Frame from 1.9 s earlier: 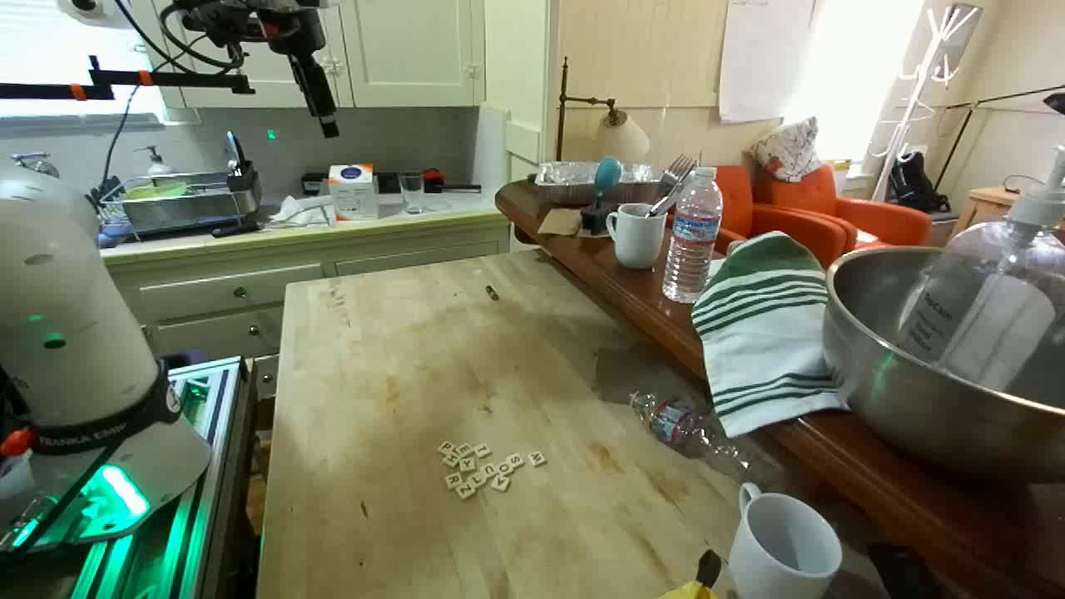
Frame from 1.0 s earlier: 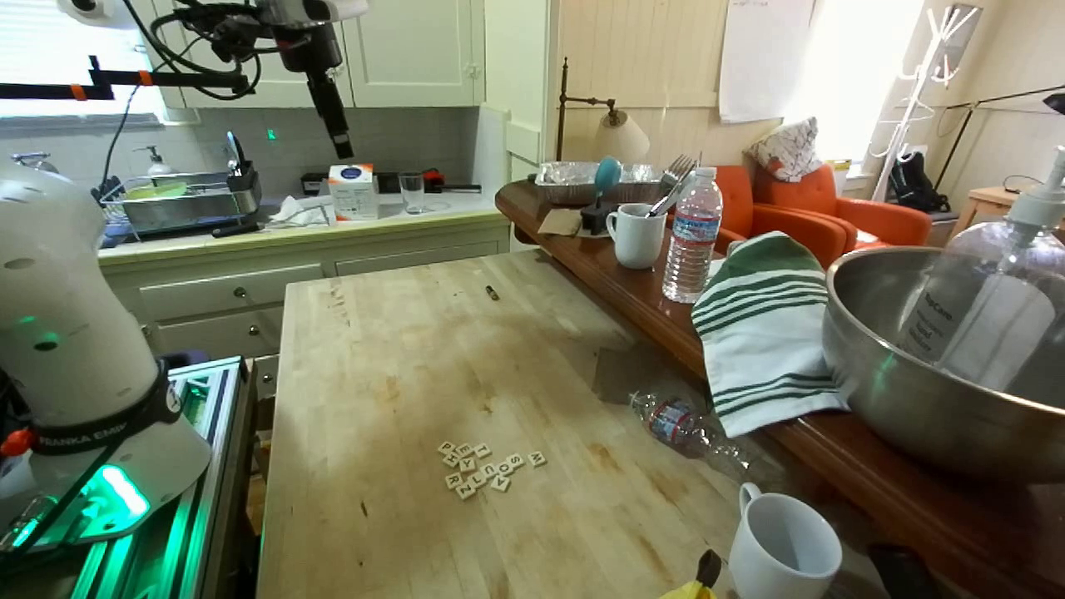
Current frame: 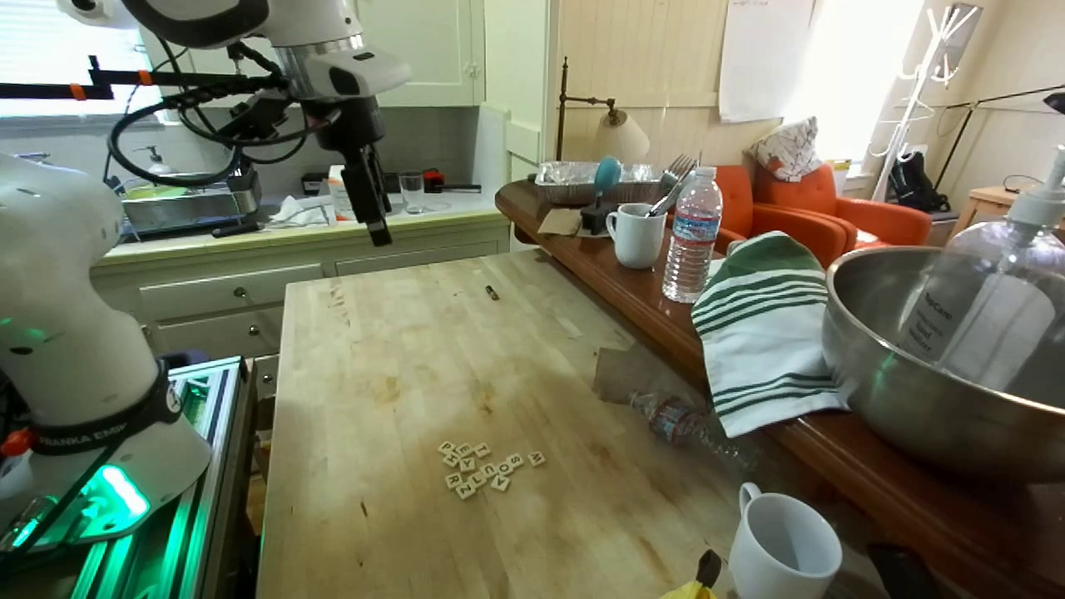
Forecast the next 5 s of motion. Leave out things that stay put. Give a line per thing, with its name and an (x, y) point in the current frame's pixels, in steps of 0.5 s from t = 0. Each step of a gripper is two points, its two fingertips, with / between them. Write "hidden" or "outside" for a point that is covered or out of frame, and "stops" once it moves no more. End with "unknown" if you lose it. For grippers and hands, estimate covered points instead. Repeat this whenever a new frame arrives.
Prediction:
gripper: (386, 246)/(386, 217) (381, 312)/(383, 275) (373, 341)/(378, 303) (358, 368)/(375, 328) (383, 391)/(393, 351) (412, 420)/(412, 378) (426, 435)/(422, 412) (436, 435)/(434, 427) (437, 430)/(437, 430) (437, 433)/(437, 433) (443, 441)/(443, 441)

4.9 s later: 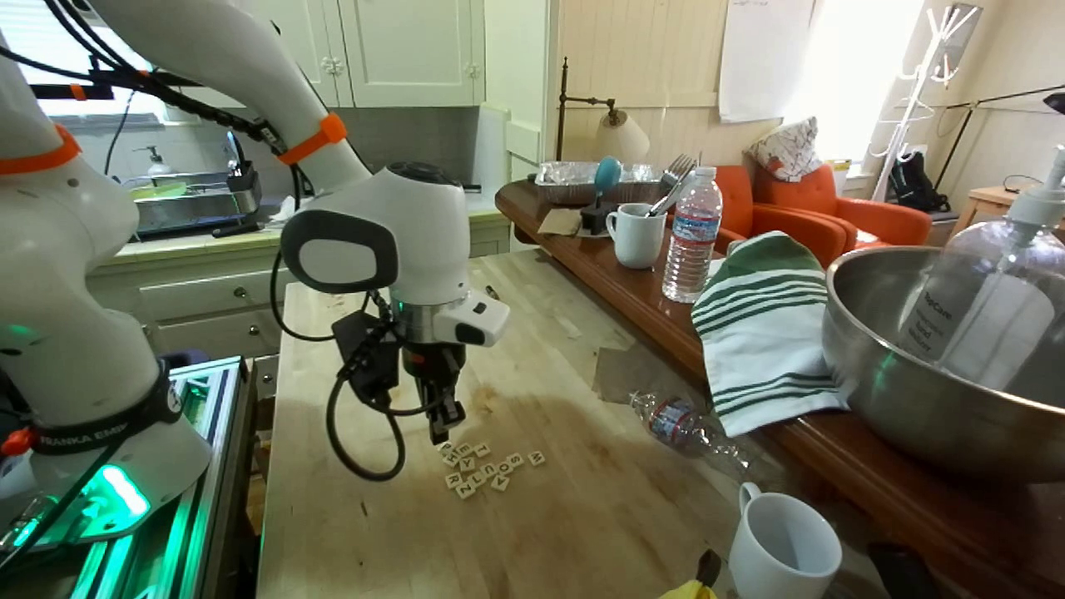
cream letter tile: (446, 448) (446, 448) (446, 446) (449, 439) (456, 420) (462, 406) (466, 397) (466, 394) (466, 393) (466, 393) hidden
gripper: (440, 440)/(440, 440) (443, 444)/(443, 444) (442, 445)/(441, 444) (444, 436)/(444, 435) (454, 416)/(454, 416) (462, 401)/(462, 401) (465, 394)/(465, 393) (463, 391)/(463, 390) (463, 386)/(463, 386) (467, 376)/(467, 376) (468, 394)/(468, 393)

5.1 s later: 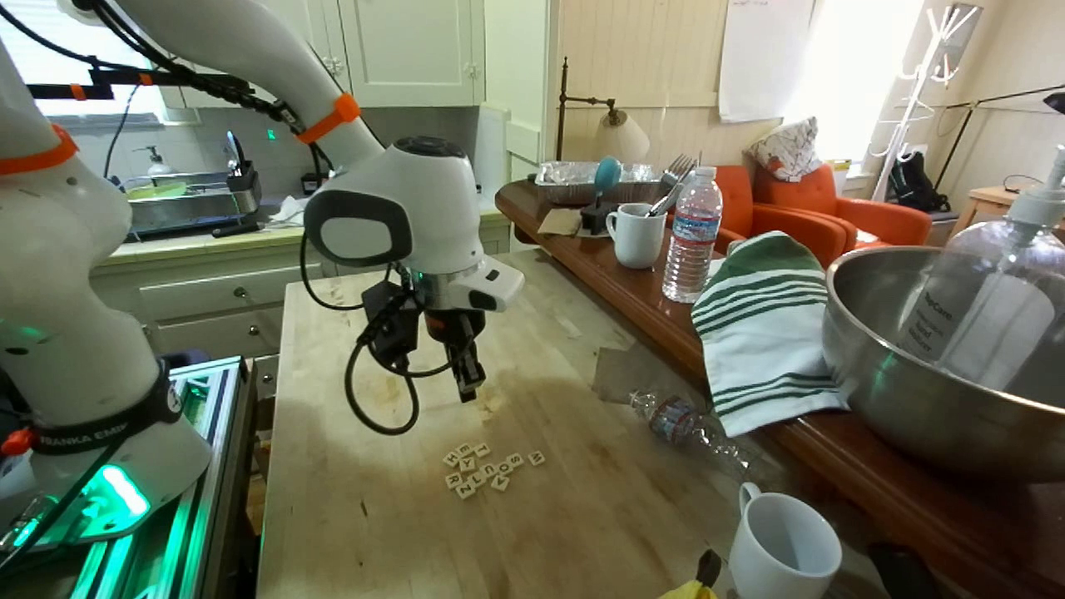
cream letter tile: (464, 449) (464, 449) (464, 449) (464, 449) (464, 449) (465, 447) (467, 441) (468, 431) (469, 420) (469, 412) (469, 407)
gripper: (468, 399)/(467, 399) (456, 421)/(456, 420) (455, 433)/(454, 433) (454, 440)/(454, 439) (458, 446)/(458, 446) (461, 448)/(460, 448) (463, 442)/(462, 441) (464, 433)/(463, 432) (464, 420)/(464, 420) (465, 413)/(464, 413) (465, 408)/(465, 408)

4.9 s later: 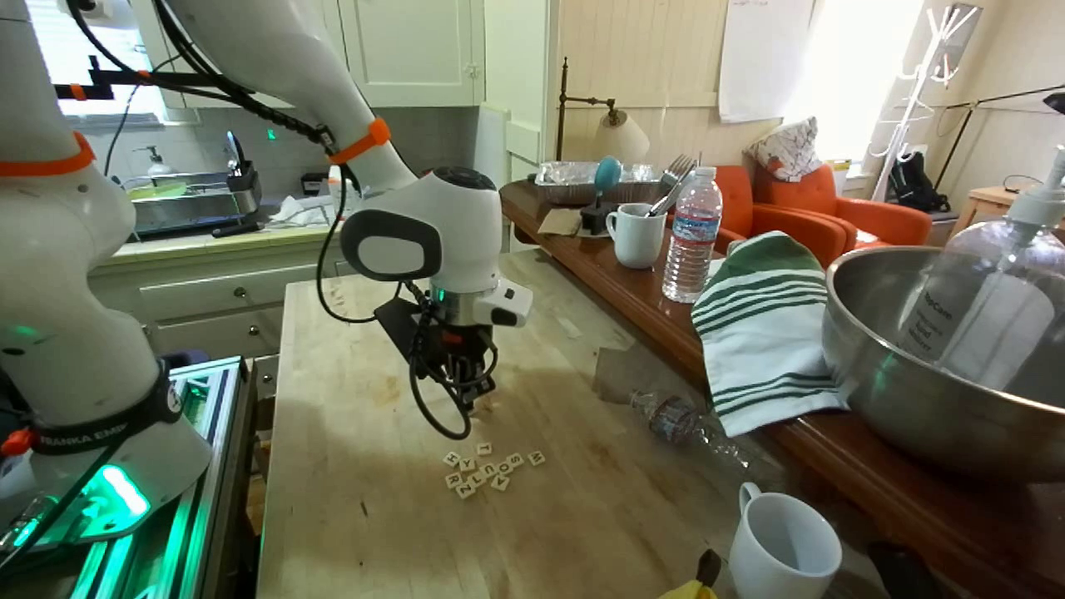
gripper: (465, 409)/(465, 409) (465, 403)/(465, 403) (465, 400)/(465, 400) (466, 400)/(466, 399) (466, 400)/(466, 399) (463, 398)/(463, 397) (465, 391)/(465, 391) (473, 388)/(473, 388) (479, 405)/(479, 405) (477, 426)/(477, 425) (475, 440)/(475, 440)

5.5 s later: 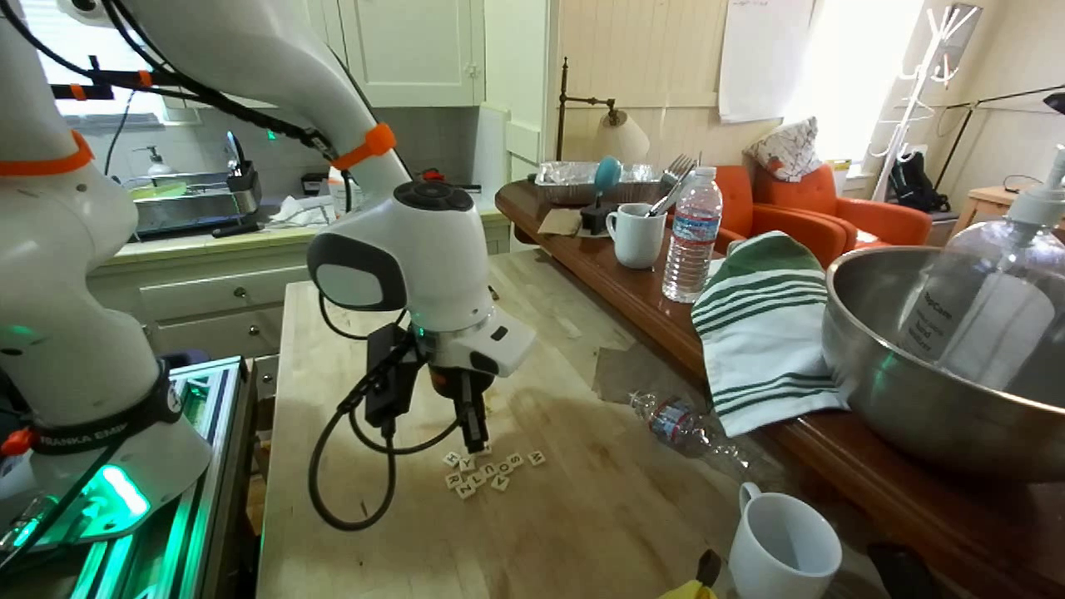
cream letter tile: (484, 448) (485, 449) (488, 446) (489, 439) (485, 430) (479, 422) (475, 416) (473, 412) stops
gripper: (475, 449)/(475, 448) (480, 449)/(480, 449) (486, 445)/(486, 444) (486, 437)/(486, 436) (481, 427)/(481, 427) (474, 419)/(474, 418) (470, 413)/(470, 412) stops

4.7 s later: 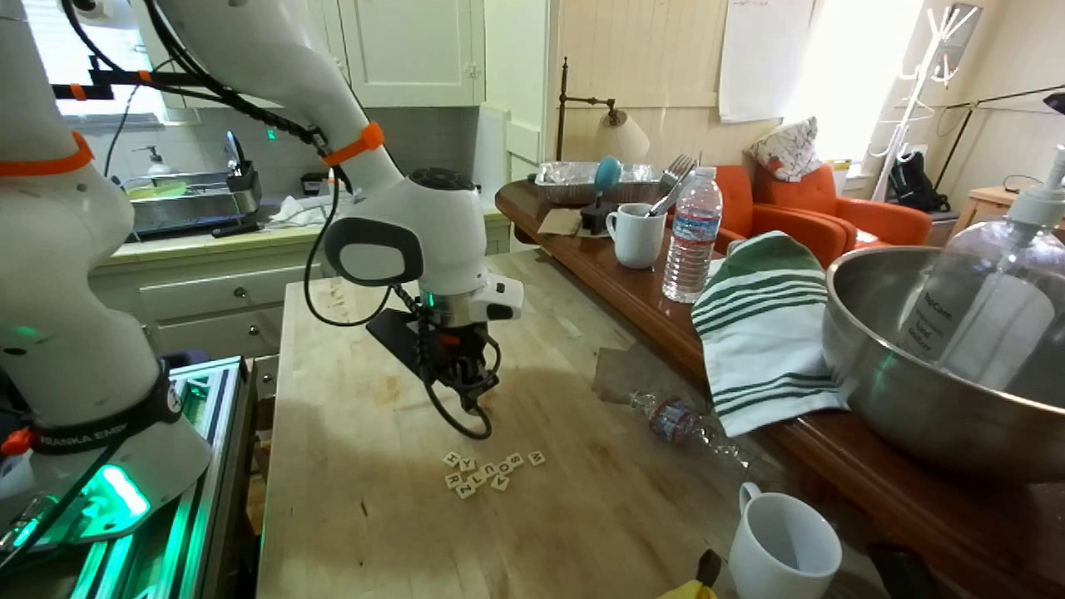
gripper: (469, 407)/(469, 406) (469, 407)/(469, 406) (465, 407)/(465, 406) (467, 402)/(467, 401) (467, 395)/(467, 395) (472, 394)/(472, 393) (478, 398)/(478, 397) (481, 406)/(480, 406) (474, 404)/(474, 404) (468, 392)/(460, 379) (467, 386)/(446, 355)

